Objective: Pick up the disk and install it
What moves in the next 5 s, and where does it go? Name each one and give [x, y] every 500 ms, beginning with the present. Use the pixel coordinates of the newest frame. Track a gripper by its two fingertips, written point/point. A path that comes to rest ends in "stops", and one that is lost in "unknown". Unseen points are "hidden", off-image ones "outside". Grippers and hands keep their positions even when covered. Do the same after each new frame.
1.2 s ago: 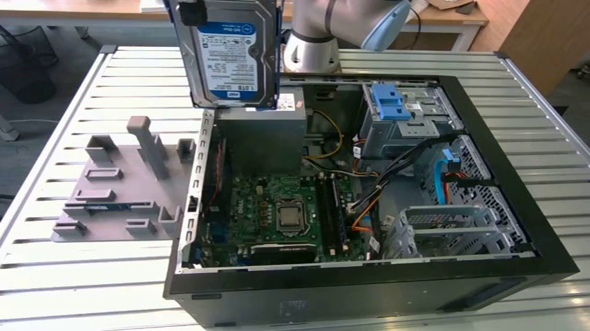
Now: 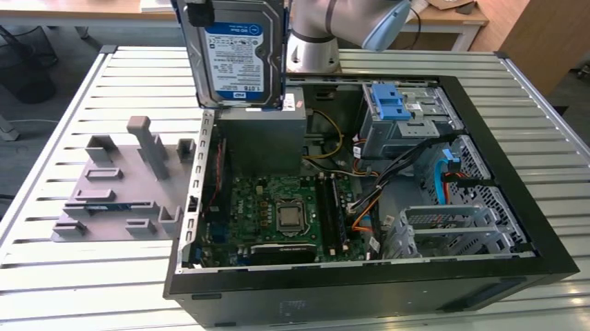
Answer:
hard disk in blue caddy: [235, 50] [242, 51] [249, 53] [255, 55] [261, 56] [265, 56] [270, 56] [273, 57] [276, 57] [280, 57] [288, 57]
gripper: [211, 14]/[207, 26] [221, 15]/[217, 28] [235, 20]/[232, 33] [236, 21]/[234, 34] [236, 21]/[234, 34] [240, 21]/[238, 34] [246, 21]/[244, 34] [250, 21]/[248, 34] [251, 21]/[249, 34] [255, 21]/[253, 34] [264, 22]/[263, 35]

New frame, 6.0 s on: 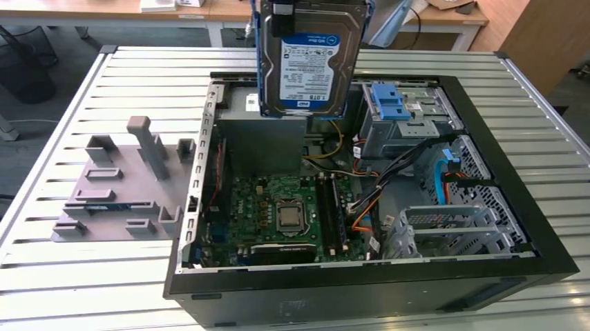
hard disk in blue caddy: [308, 59] [318, 59] [327, 60] [335, 61] [336, 61] [336, 61] [336, 61] [337, 61] [338, 63] [340, 67] [346, 69]
gripper: [285, 23]/[285, 36] [295, 24]/[295, 37] [305, 25]/[306, 38] [312, 25]/[313, 39] [312, 25]/[314, 39] [313, 25]/[314, 39] [313, 25]/[314, 39] [313, 25]/[314, 39] [314, 28]/[315, 42] [315, 32]/[316, 47] [321, 33]/[323, 48]

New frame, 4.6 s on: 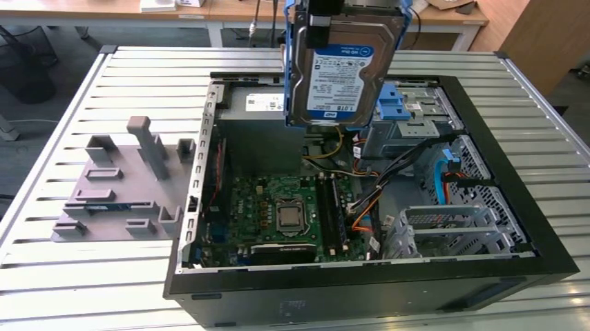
hard disk in blue caddy: [340, 68] [347, 69] [352, 70] [355, 72] [357, 74] [358, 77] [359, 80] [360, 83] [362, 87] [364, 92] [369, 96]
gripper: [315, 33]/[317, 47] [323, 34]/[325, 48] [331, 34]/[333, 49] [332, 37]/[335, 51] [333, 40]/[336, 54] [335, 41]/[337, 56] [335, 42]/[338, 57] [336, 47]/[338, 63] [337, 53]/[340, 69] [339, 58]/[342, 75] [343, 62]/[346, 79]

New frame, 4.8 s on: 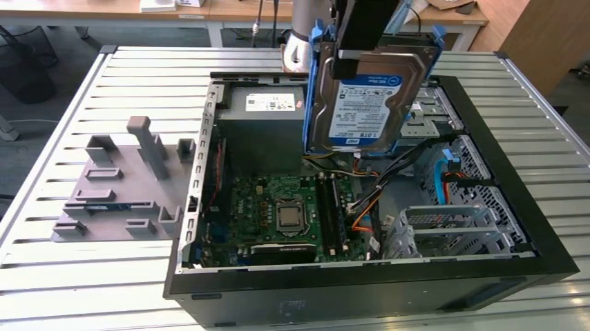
hard disk in blue caddy: [366, 95] [373, 98] [378, 103] [381, 108] [383, 114] [387, 119] [392, 121] [398, 123] [403, 126] stops
gripper: [340, 61]/[344, 77] [348, 64]/[351, 81] [353, 67]/[357, 84] [355, 74]/[359, 91] [357, 80]/[361, 98] [359, 86]/[364, 105] [366, 90]/[371, 110] [374, 92]/[379, 112] [379, 94]/[384, 114] stops

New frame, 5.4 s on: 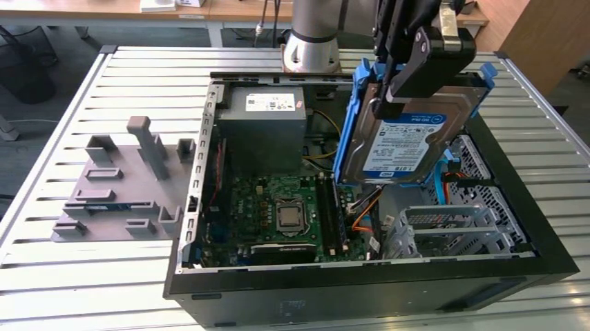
hard disk in blue caddy: [407, 128] [409, 129] [411, 132] [416, 138] [420, 144] [425, 150] [430, 153] [435, 156] [440, 159] [445, 162] [450, 162]
gripper: [380, 95]/[386, 115] [380, 96]/[386, 115] [382, 99]/[387, 119] [385, 105]/[391, 126] [393, 109]/[399, 130] [396, 118]/[403, 139] [401, 122]/[408, 143] [406, 125]/[414, 147] [413, 129]/[420, 150] [419, 131]/[427, 152] [422, 131]/[431, 152]

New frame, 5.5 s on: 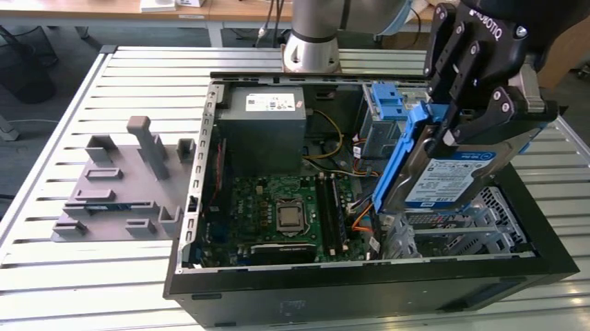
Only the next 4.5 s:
hard disk in blue caddy: [454, 162] [461, 163] [468, 163] [473, 163] [474, 163] [481, 165] [484, 167] [488, 169] [491, 171] [494, 173]
gripper: [430, 131]/[439, 152] [438, 132]/[447, 153] [445, 133]/[454, 154] [447, 133]/[457, 154] [450, 133]/[460, 154] [455, 135]/[466, 157] [459, 138]/[470, 160] [462, 140]/[473, 161] [466, 142]/[477, 163] [470, 144]/[481, 165]

